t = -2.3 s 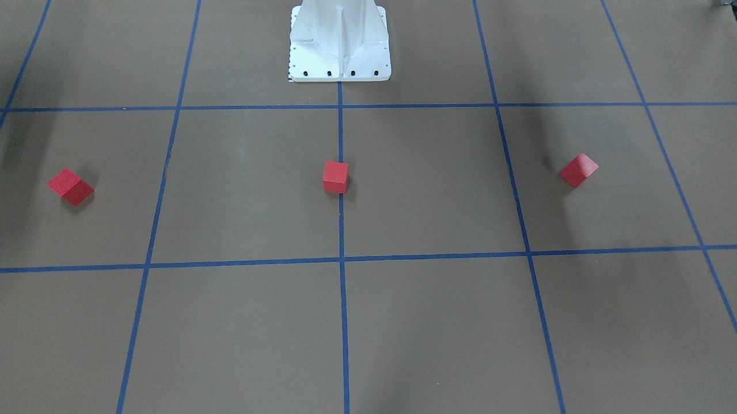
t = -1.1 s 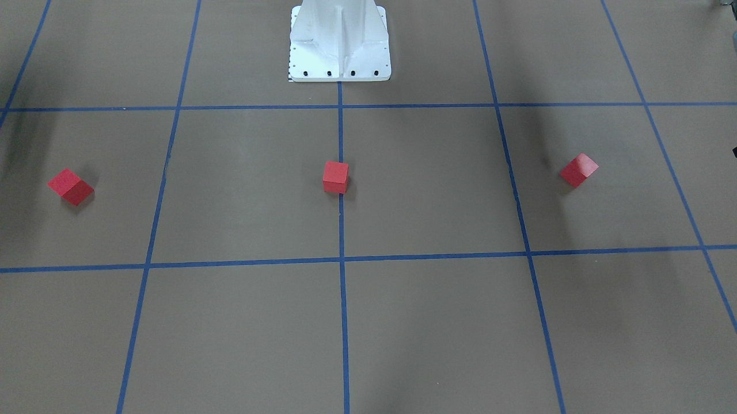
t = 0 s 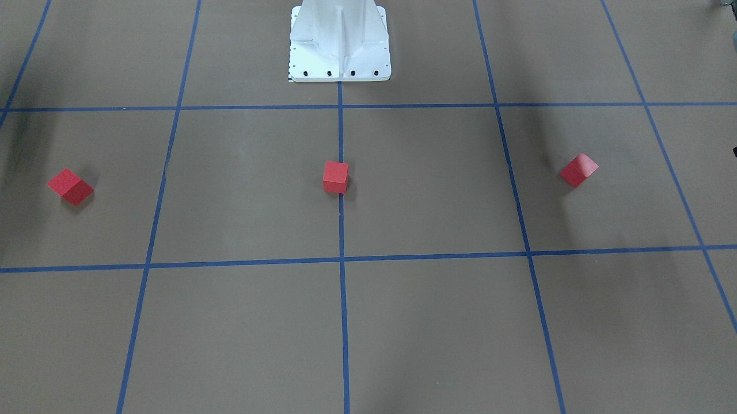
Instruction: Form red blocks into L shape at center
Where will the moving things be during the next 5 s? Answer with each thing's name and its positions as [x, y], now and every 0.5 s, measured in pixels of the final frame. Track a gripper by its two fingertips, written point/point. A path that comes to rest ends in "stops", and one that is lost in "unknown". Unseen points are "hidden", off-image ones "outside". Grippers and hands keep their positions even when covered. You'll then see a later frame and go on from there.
red block: [71, 187] [71, 187] [71, 187] [71, 187] [71, 187] [71, 187] [71, 187] [71, 187] [97, 181] [153, 169] [209, 156]
robot's left gripper: outside outside outside outside/[736, 146] outside outside stops
robot's right gripper: outside outside [32, 194]/outside [76, 195]/[49, 179] [72, 187]/[45, 168] [80, 185]/[53, 167] [86, 187]/[58, 169] [84, 194]/[57, 177] [85, 194]/[69, 183] [117, 189]/[100, 181] [211, 163]/[191, 158]

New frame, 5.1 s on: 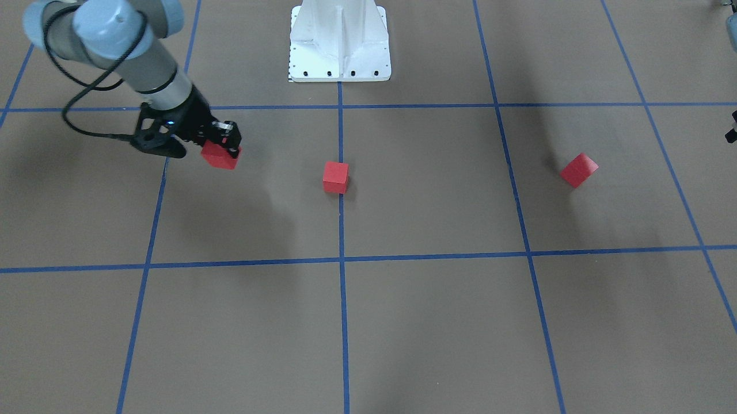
red block: [221, 153] [283, 139] [337, 129] [338, 142] [338, 153] [337, 157] stops
robot's right gripper: [236, 155]/[214, 152] [322, 128]/[300, 128] [351, 130]/[330, 130] [352, 143]/[330, 142] [350, 154]/[329, 153] [349, 160]/[327, 160] stops

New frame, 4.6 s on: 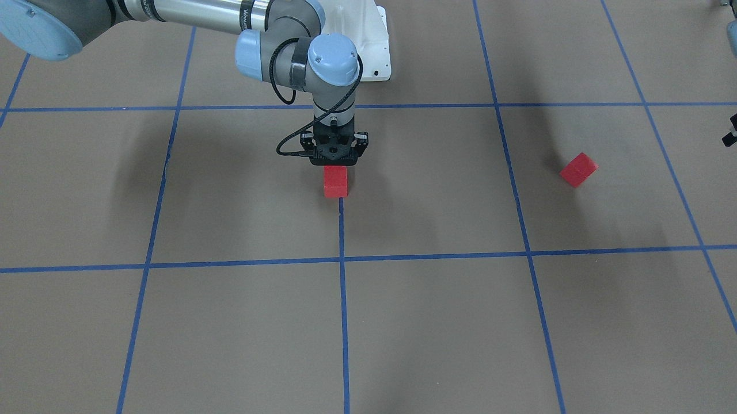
robot's left gripper: outside/[731, 145] outside/[731, 145] outside/[731, 145] outside/[731, 145] outside/[731, 145] outside/[731, 145] outside/[731, 145] outside/[731, 145] outside/[731, 145] outside/[727, 152] [717, 155]/[686, 159]
robot's right gripper: [345, 165]/[324, 164] [345, 164]/[324, 164] [346, 164]/[325, 164] [348, 165]/[326, 165] [347, 166]/[326, 166] [347, 167]/[325, 167] [347, 167]/[325, 167] [348, 168]/[321, 168] [355, 166]/[317, 166] [352, 166]/[314, 166] [333, 165]/[293, 165]

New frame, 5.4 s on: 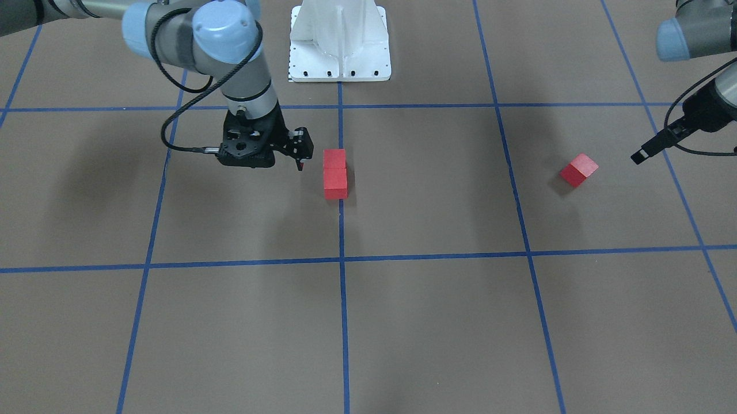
red block: [578, 170] [578, 170] [578, 170] [578, 170] [578, 170] [576, 171] [574, 173] [519, 176] [453, 180] [386, 183] [375, 188]
robot's left gripper: [659, 147]/[635, 162] [615, 145]/[592, 163] [605, 151]/[581, 169] [600, 159]/[575, 177] [598, 162]/[573, 180] [592, 163]/[568, 180] [585, 170]/[569, 181] [545, 176]/[529, 188] [444, 157]/[431, 175] [383, 173]/[375, 194] [377, 185]/[373, 206]
robot's right gripper: [299, 168]/[256, 166] [269, 175]/[226, 171] [266, 176]/[223, 172] [266, 176]/[223, 172] [266, 176]/[223, 172] [265, 176]/[222, 172] [264, 176]/[221, 172] [252, 183]/[208, 177] [216, 195]/[172, 188] [181, 204]/[137, 195] [157, 209]/[114, 199]

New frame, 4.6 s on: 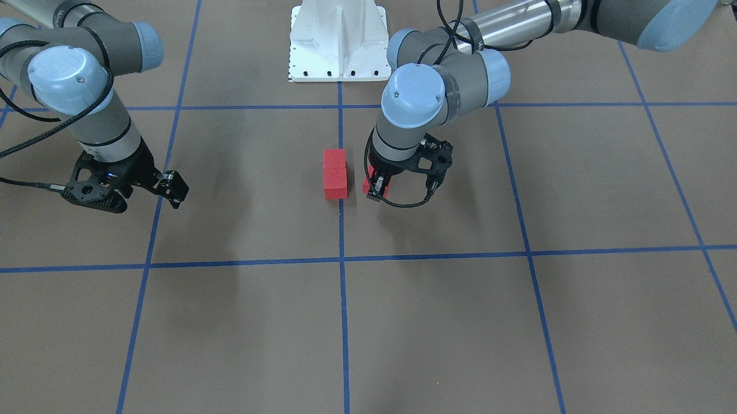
red block: [377, 184] [375, 188] [372, 191] [366, 186] [362, 182] stops
robot's left gripper: [381, 175]/[373, 196] [376, 186]/[373, 207] [370, 186]/[371, 206] [363, 180]/[365, 200] [360, 177]/[363, 196] [357, 173]/[359, 193] stops
robot's right gripper: [177, 205]/[133, 195] [155, 209]/[112, 199] [150, 209]/[106, 199] stops

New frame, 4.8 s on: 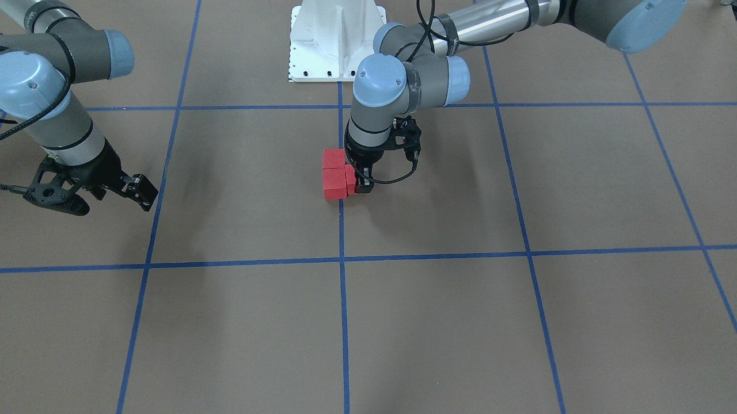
robot's left gripper: [355, 173]/[357, 193] [355, 174]/[357, 194] [355, 175]/[357, 194] [355, 175]/[357, 194] [354, 175]/[355, 194] [353, 175]/[355, 194] [353, 168]/[356, 198] [350, 165]/[353, 199] [351, 159]/[354, 192] [365, 136]/[362, 170] [435, 110]/[418, 137]
robot's right gripper: [147, 208]/[104, 197] [147, 208]/[104, 197] [147, 208]/[104, 197] [148, 208]/[105, 197] [148, 208]/[105, 197] [148, 208]/[105, 197] [148, 208]/[105, 197] [148, 208]/[105, 197] [149, 208]/[106, 197] [146, 208]/[103, 197] [111, 208]/[68, 197]

